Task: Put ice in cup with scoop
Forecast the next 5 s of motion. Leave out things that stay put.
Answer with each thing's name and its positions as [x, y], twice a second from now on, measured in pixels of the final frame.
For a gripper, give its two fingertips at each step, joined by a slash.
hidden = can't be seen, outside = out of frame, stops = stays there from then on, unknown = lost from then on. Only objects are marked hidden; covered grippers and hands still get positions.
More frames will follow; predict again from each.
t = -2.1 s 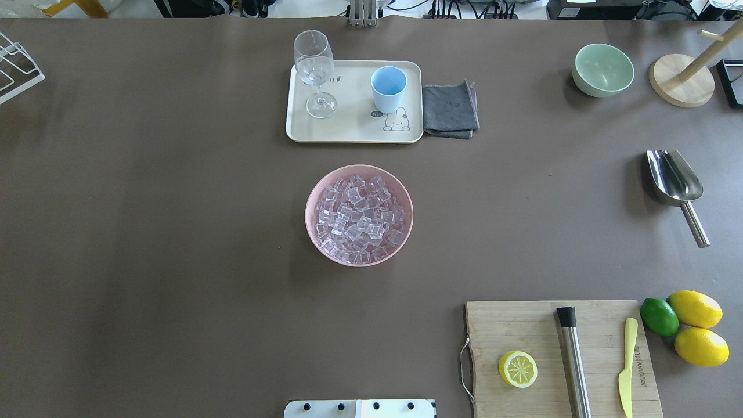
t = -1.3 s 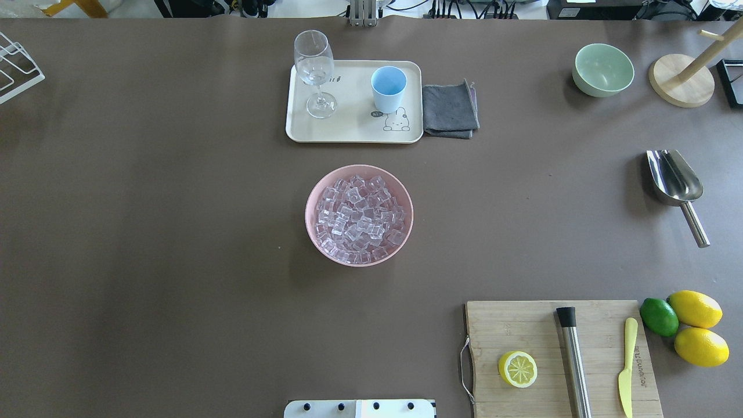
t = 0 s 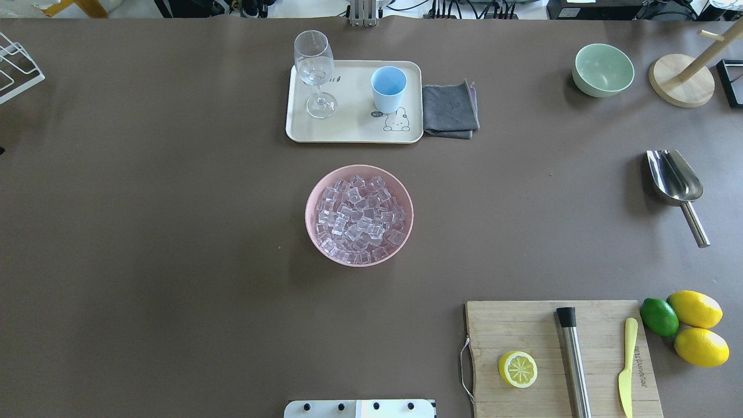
metal scoop: [678, 188] [678, 188] [678, 188] [678, 188] [678, 188] [678, 188] [677, 188] [668, 186] [664, 172] [651, 165] [627, 168]
left gripper: [0, 115]/[3, 151] [79, 140]/[90, 179] [144, 167]/[151, 209] [206, 191]/[207, 237] [249, 197]/[247, 242] [276, 193]/[274, 235] [301, 188]/[294, 226] [306, 186]/[298, 222] [305, 186]/[297, 223] stops
right gripper: outside [728, 194]/[742, 192] [704, 205]/[731, 203] [680, 217]/[719, 216] [677, 229]/[715, 225] [677, 235]/[711, 230] [682, 236]/[706, 232] [683, 236]/[702, 231] [693, 225]/[709, 220] [695, 213]/[709, 206] [687, 206]/[697, 196]

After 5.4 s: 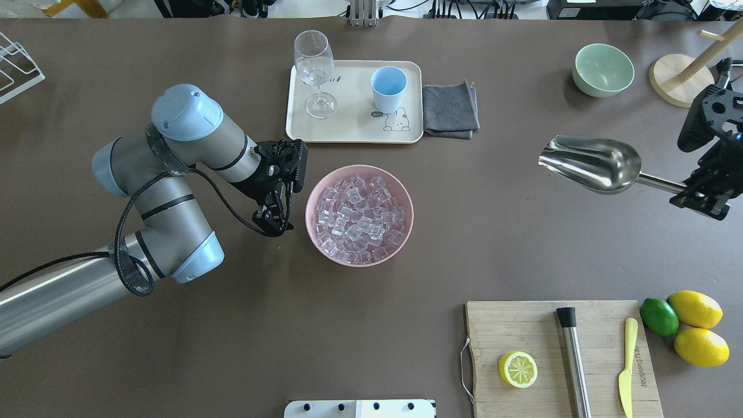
metal scoop: [608, 170] [544, 191] [492, 190] [455, 185] [435, 185] [425, 192] [415, 199] [407, 203] [400, 207] [392, 210] [387, 212]
left gripper: [298, 190]/[293, 228] [292, 190]/[287, 230] [278, 194]/[272, 236] [268, 200]/[260, 243] [270, 200]/[263, 243] [286, 201]/[279, 242] [302, 203]/[295, 242] stops
right gripper: [680, 200]/[687, 187] [622, 206]/[625, 192] [559, 196]/[559, 182] [507, 182]/[504, 169] [486, 181]/[481, 167] [467, 186]/[462, 173] [449, 191]/[442, 178] [442, 196]/[436, 184] [436, 202]/[431, 189] [429, 207]/[426, 194] [428, 212]/[426, 199]

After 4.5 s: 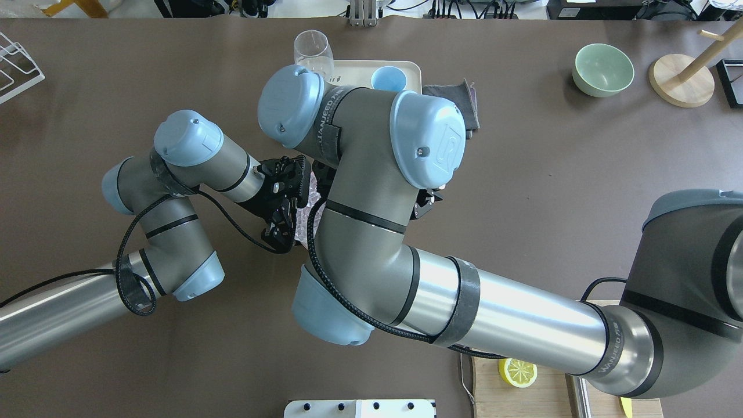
metal scoop: [392, 210] [387, 212] [384, 212] [379, 212] [374, 209] [372, 206] [370, 210] [372, 216] [380, 217] [388, 204] [391, 195]
clear ice cubes: hidden [348, 214] [347, 213] [344, 212] [342, 210] [341, 206] [342, 208] [347, 215] [355, 215] [362, 201] [364, 191]
left gripper: [304, 203]/[298, 242] [304, 203]/[298, 242] [304, 203]/[298, 242] [304, 203]/[298, 242] [304, 203]/[298, 242] [304, 203]/[298, 242] [302, 204]/[297, 244] [294, 205]/[289, 246] [284, 206]/[279, 248] stops
right gripper: [430, 207]/[426, 194] [428, 212]/[426, 199] [429, 215]/[428, 203] [432, 218]/[432, 206] [432, 218]/[433, 206] [433, 218]/[435, 206] [437, 226]/[440, 213] [441, 235]/[443, 222] [447, 237]/[449, 224] [453, 225]/[456, 212] [453, 222]/[457, 209]

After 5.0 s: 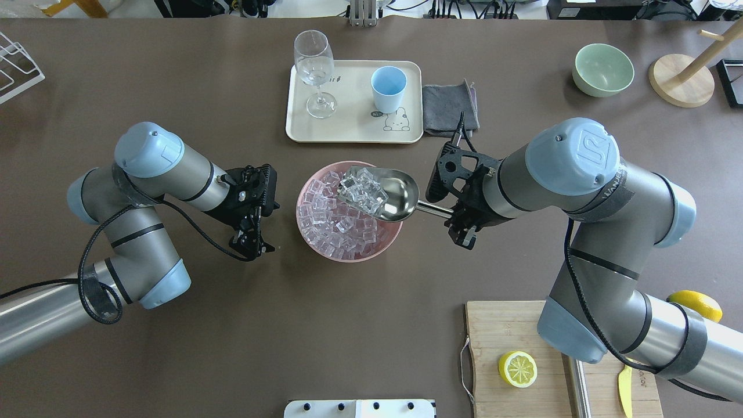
metal scoop: [391, 195] [404, 172] [434, 133] [449, 104] [450, 96] [441, 89] [430, 87] [426, 92] [429, 88] [430, 81] [428, 82]
clear ice cubes: [365, 190] [379, 165] [409, 124] [426, 96] [429, 89] [420, 82] [409, 81] [408, 90] [411, 87] [406, 81] [394, 83]
left gripper: [279, 207]/[274, 250] [270, 210]/[264, 253] [257, 216]/[252, 259] [261, 211]/[255, 254] [245, 191]/[241, 235] [186, 159]/[188, 204] [94, 134]/[105, 173] [7, 123]/[26, 154] outside outside outside
right gripper: [453, 222]/[457, 209] [464, 202]/[470, 190] [485, 170]/[492, 158] [489, 142]/[498, 131] [485, 130]/[493, 119] [476, 119]/[482, 108] [462, 113]/[469, 102] [458, 113]/[463, 102] [458, 103]/[462, 93] [455, 93]/[459, 83] [452, 92]/[455, 81]

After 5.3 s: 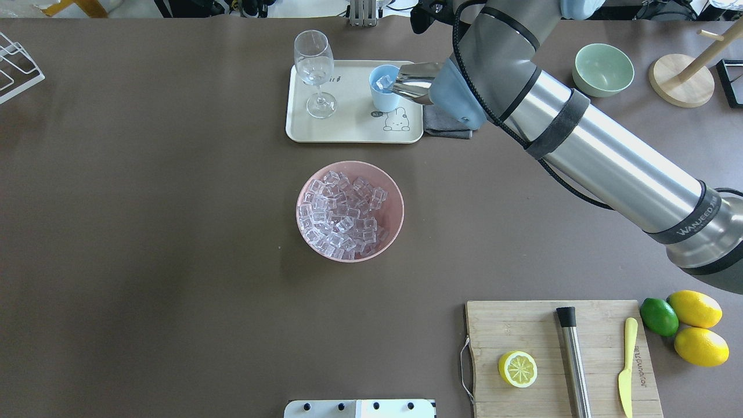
metal scoop: [427, 82] [426, 82] [454, 92] [533, 109] [615, 129] [696, 150] [727, 168] [733, 176] stops
right gripper: [450, 91]/[453, 80] [448, 91]/[450, 80] [486, 105]/[489, 94] [567, 135]/[575, 125] [644, 164]/[650, 155] [718, 193]/[723, 186] outside outside outside outside outside

